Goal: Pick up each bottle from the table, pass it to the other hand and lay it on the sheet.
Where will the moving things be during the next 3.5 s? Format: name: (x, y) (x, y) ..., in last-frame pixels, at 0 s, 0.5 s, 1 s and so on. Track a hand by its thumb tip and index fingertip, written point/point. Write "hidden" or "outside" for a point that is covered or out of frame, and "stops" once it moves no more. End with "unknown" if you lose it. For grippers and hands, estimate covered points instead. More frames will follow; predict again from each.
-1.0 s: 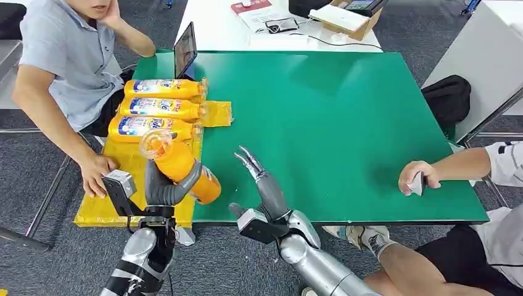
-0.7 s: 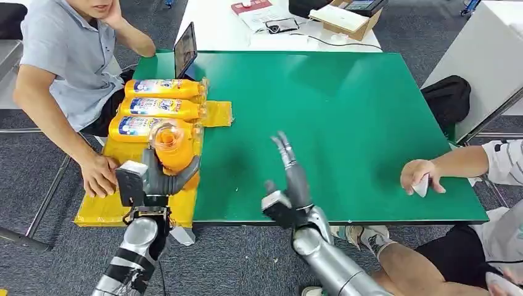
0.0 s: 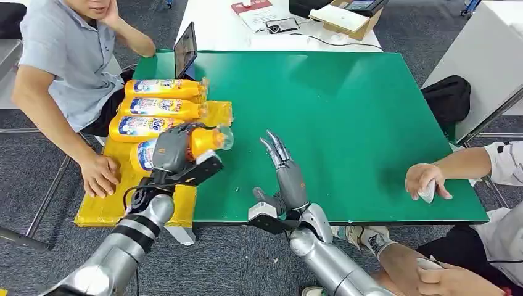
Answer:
orange detergent bottle: (179, 148) (188, 160) (197, 173) (200, 177) stops
left robot hand: (199, 155)/(199, 125) (216, 173)/(215, 137) (233, 191)/(231, 148) (241, 189)/(231, 146) (236, 171)/(212, 130) (217, 164)/(183, 129) (189, 167)/(151, 141) (168, 169)/(126, 151)
right robot hand: (256, 191)/(268, 131) (251, 194)/(261, 135) (246, 197)/(254, 138) (245, 200)/(253, 141) (249, 199)/(257, 138) (253, 194)/(273, 134) (256, 187)/(296, 131) (258, 182)/(314, 129)
left hand of person in blue shirt: (117, 167)/(118, 183) (117, 167)/(118, 183) (117, 167)/(118, 183) (117, 167)/(117, 183) (106, 114)/(109, 125) (116, 76)/(122, 81) (146, 72)/(153, 71) (170, 68)/(178, 63)
right hand of person in blue shirt: (100, 16)/(110, 1) (100, 16)/(111, 1) (100, 15)/(111, 1) (100, 15)/(111, 1) (100, 13)/(107, 1) (102, 10)/(105, 1) (106, 8)/(107, 1) (110, 7)/(108, 1)
right hand of person in white shirt: (450, 197)/(414, 199) (450, 198)/(414, 199) (450, 198)/(414, 199) (459, 193)/(424, 197) (482, 175)/(467, 187) (491, 173)/(484, 186) (486, 184)/(473, 193) (482, 193)/(464, 199)
left hand of person in white shirt: (437, 262)/(418, 271) (441, 255)/(420, 264) (445, 249)/(422, 257) (474, 261)/(453, 266) outside outside outside outside

